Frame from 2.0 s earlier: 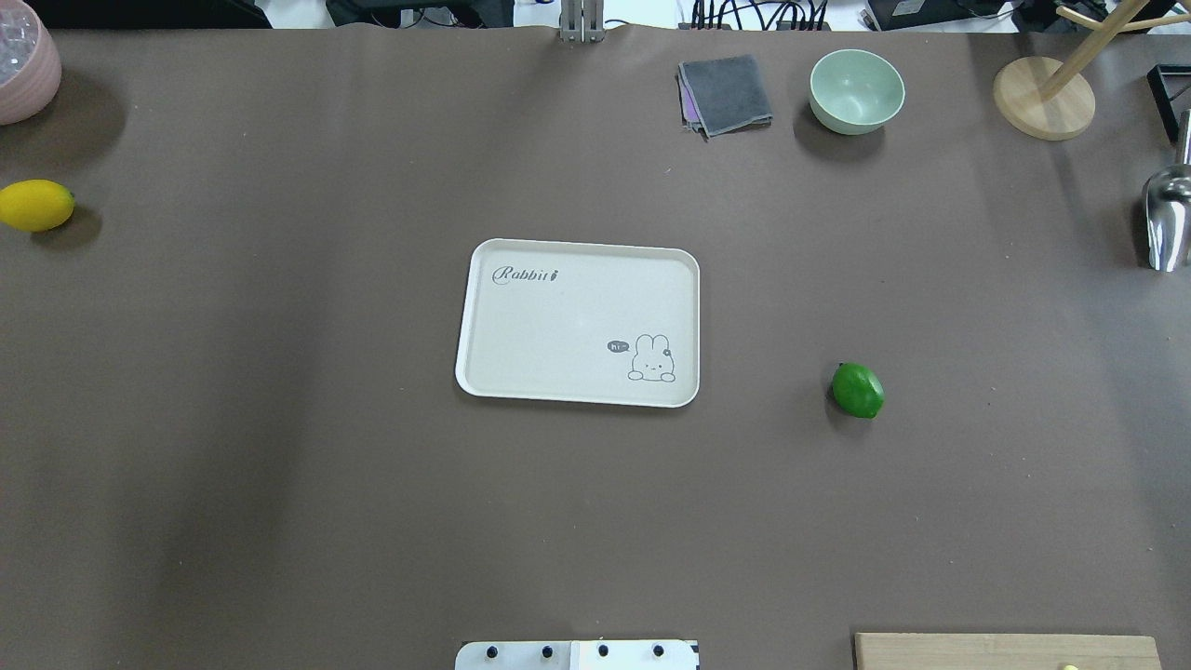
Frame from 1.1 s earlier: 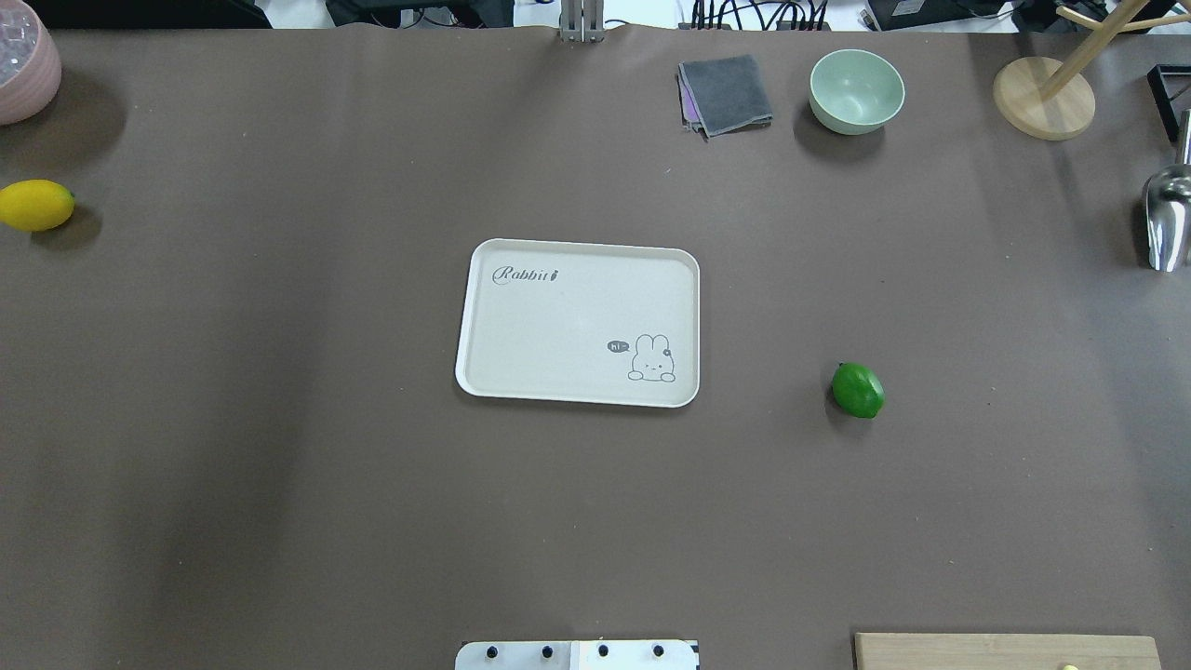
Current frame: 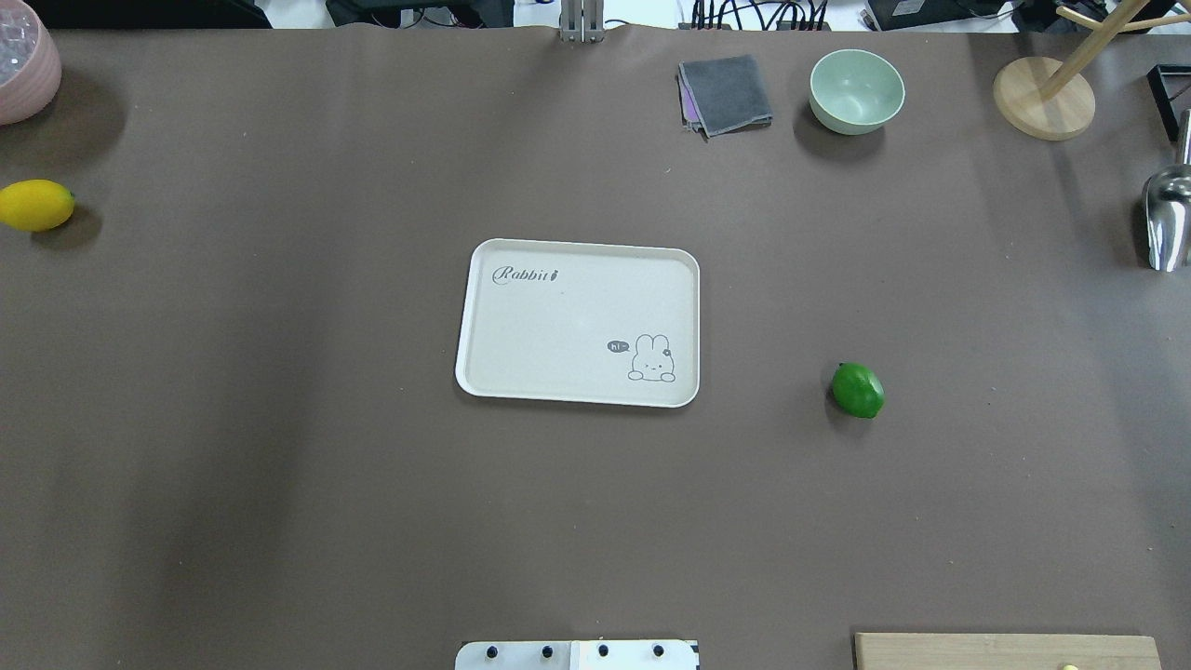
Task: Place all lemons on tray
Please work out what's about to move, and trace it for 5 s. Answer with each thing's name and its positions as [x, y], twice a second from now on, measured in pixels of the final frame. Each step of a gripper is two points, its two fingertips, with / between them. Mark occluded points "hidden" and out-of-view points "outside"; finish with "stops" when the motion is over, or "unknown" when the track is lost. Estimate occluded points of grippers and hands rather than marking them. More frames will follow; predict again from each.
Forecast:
robot's left gripper: outside outside outside outside outside outside outside outside outside/[6, 184] outside/[12, 194] outside/[29, 213]

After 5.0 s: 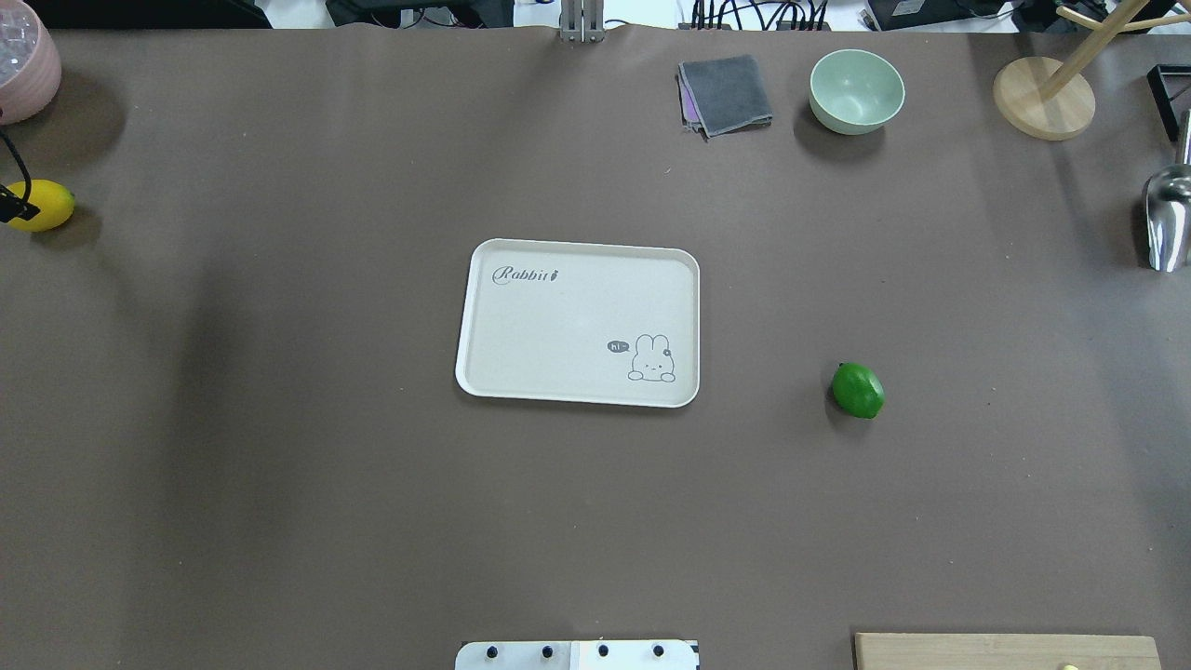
yellow lemon: [35, 205] [35, 205] [35, 205] [36, 205] [39, 201] [47, 184] [61, 161] [90, 125] [148, 116] [244, 144] [315, 167]
robot's left gripper: outside/[29, 213] [9, 180]/[44, 225] [15, 171]/[51, 216] [7, 178]/[43, 223] [4, 187]/[41, 230] [26, 188]/[56, 218] [30, 143]/[64, 169] [52, 111]/[91, 130] [108, 108]/[152, 118] [202, 134]/[246, 139] [293, 173]/[339, 178]
robot's right gripper: outside outside outside outside outside outside [1116, 196]/[1188, 217] [978, 224]/[1048, 223] [875, 304]/[940, 291] [831, 366]/[891, 347] [827, 389]/[885, 370]

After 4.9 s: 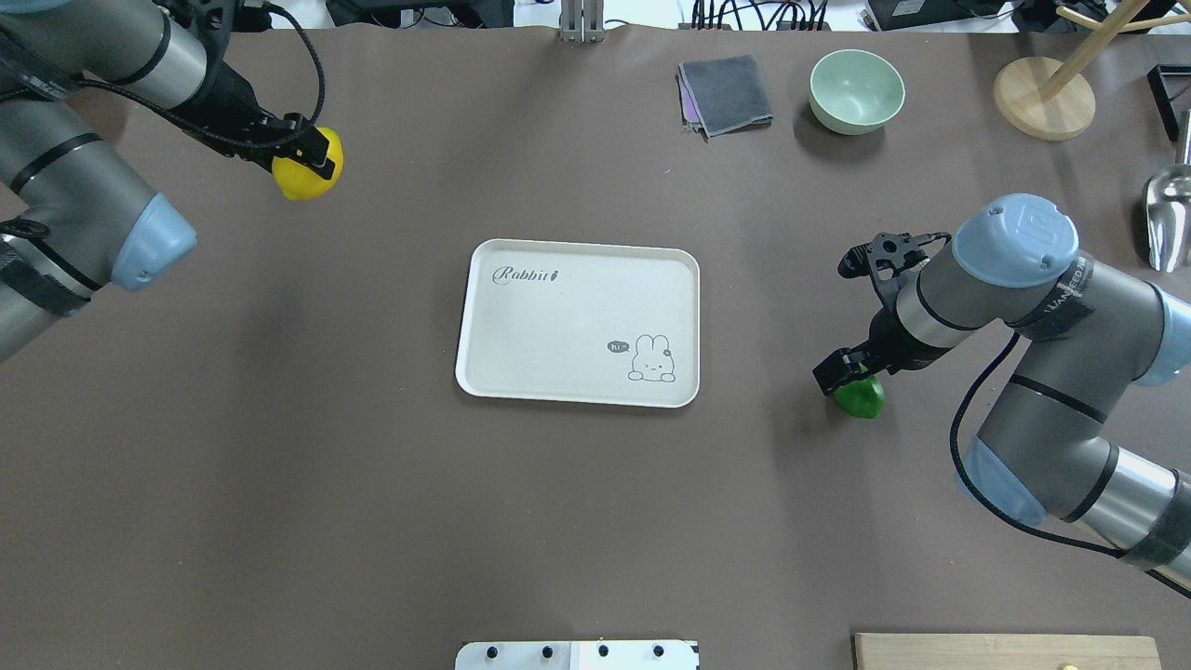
yellow lemon: [307, 164] [338, 178] [384, 205] [442, 243] [492, 282] [532, 302] [545, 307] [569, 305] [571, 315] stops
green lime: [858, 391] [855, 386] [835, 358] [791, 314] [736, 293] [696, 288] [670, 316] [645, 318] stops
robot's left gripper: [281, 167]/[327, 172] [314, 185]/[360, 190] [367, 213]/[414, 216] [435, 260]/[482, 258] [484, 303]/[531, 302] [498, 311]/[547, 311] [478, 281]/[542, 281] [450, 253]/[513, 257] [389, 221]/[449, 240] [244, 142]/[305, 166] [102, 133]/[168, 153]
robot's right gripper: [825, 386]/[885, 367] [833, 390]/[873, 377] [808, 348]/[845, 341] [760, 299]/[800, 300] [709, 272]/[748, 275] [674, 277]/[713, 280] [651, 307]/[689, 309] [626, 307]/[674, 312] [627, 261]/[691, 271] [776, 204]/[838, 208] [952, 177]/[1013, 175]

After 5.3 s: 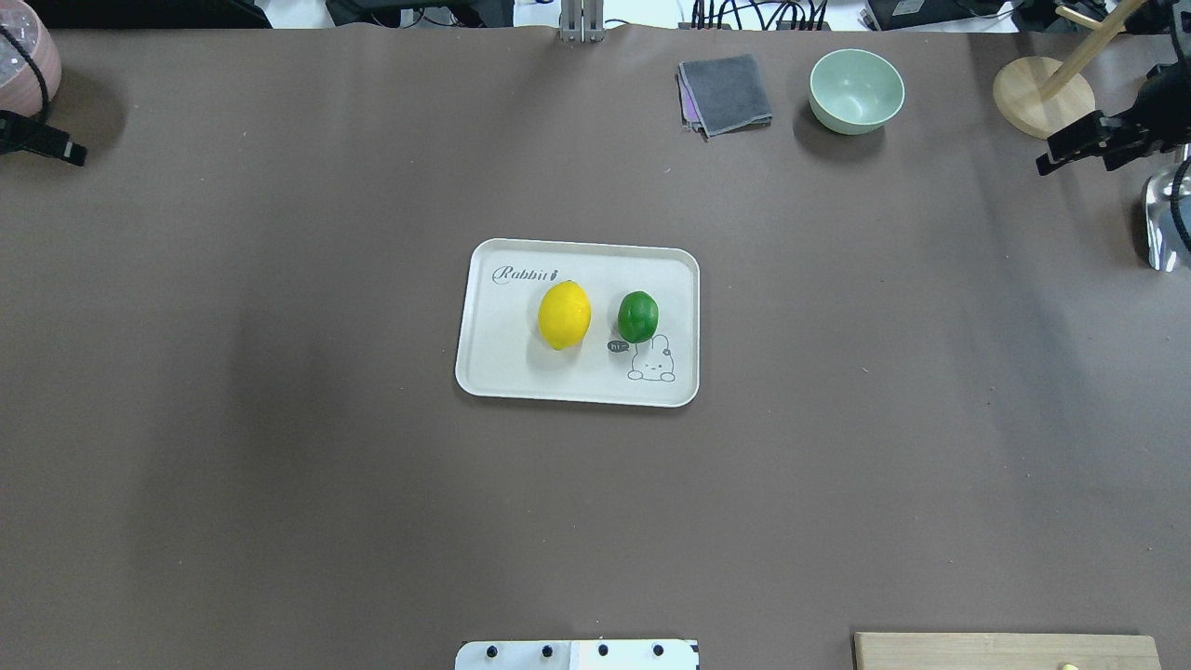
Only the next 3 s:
robot's left gripper: [8, 142]/[75, 158] outside outside outside outside outside outside
robot's right gripper: [1044, 169]/[1107, 164] outside outside outside stops

